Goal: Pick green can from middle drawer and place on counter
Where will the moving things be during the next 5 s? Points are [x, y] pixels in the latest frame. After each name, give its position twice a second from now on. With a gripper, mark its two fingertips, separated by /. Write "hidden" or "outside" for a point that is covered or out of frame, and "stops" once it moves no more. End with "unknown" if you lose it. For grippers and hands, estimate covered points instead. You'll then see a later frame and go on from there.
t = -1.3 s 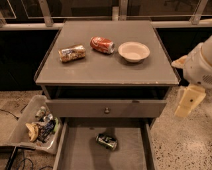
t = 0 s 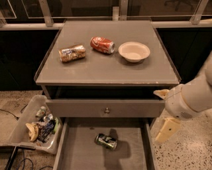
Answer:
robot gripper: [154, 92]/[157, 142] [139, 105]/[139, 153] [135, 116]/[130, 160] [136, 114]/[129, 157] [130, 115]/[124, 158] [121, 119]/[114, 160] [116, 124]/[106, 162] [114, 128]/[101, 162] [113, 128]/[100, 159] [112, 127]/[98, 156] [113, 128]/[99, 156]

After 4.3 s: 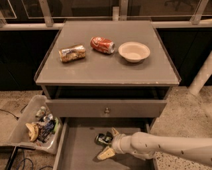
green can: [106, 142] [106, 142] [106, 142] [105, 142] [105, 141] [106, 140] [110, 138] [117, 135] [122, 128] [129, 110] [130, 105]
robot gripper: [112, 128]/[98, 158] [112, 127]/[98, 155] [114, 129]/[100, 158] [110, 134]/[101, 151] [108, 135]/[102, 147] [109, 134]/[103, 146] [113, 132]/[108, 144] [119, 128]/[114, 142] [124, 121]/[119, 136] [131, 102]/[127, 118] [132, 97]/[128, 113]

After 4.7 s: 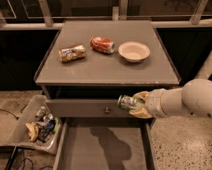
green can: [131, 104] [129, 105] [134, 97] [142, 84] [151, 71] [148, 71] [140, 66] [134, 61] [132, 59] [130, 58] [132, 56]
white bowl: [134, 52] [134, 52] [134, 52] [134, 52] [134, 52] [134, 52] [134, 52] [134, 51] [135, 50] [136, 49] [138, 47]
robot gripper: [133, 96]/[130, 112] [131, 97]/[127, 114] [136, 89]/[131, 106] [145, 75]/[139, 94] [153, 61]/[147, 82] [150, 61]/[144, 81] [144, 56]/[136, 75] [139, 51]/[131, 69] [138, 51]/[129, 67] [136, 51]/[128, 66] [137, 49]/[129, 64]

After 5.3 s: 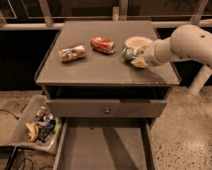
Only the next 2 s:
green can: [133, 55] [135, 58] [136, 60] [137, 60] [138, 61]
robot gripper: [139, 48]/[131, 62] [140, 50]/[133, 65] [143, 48]/[133, 69] [146, 45]/[132, 73] [149, 41]/[132, 76]

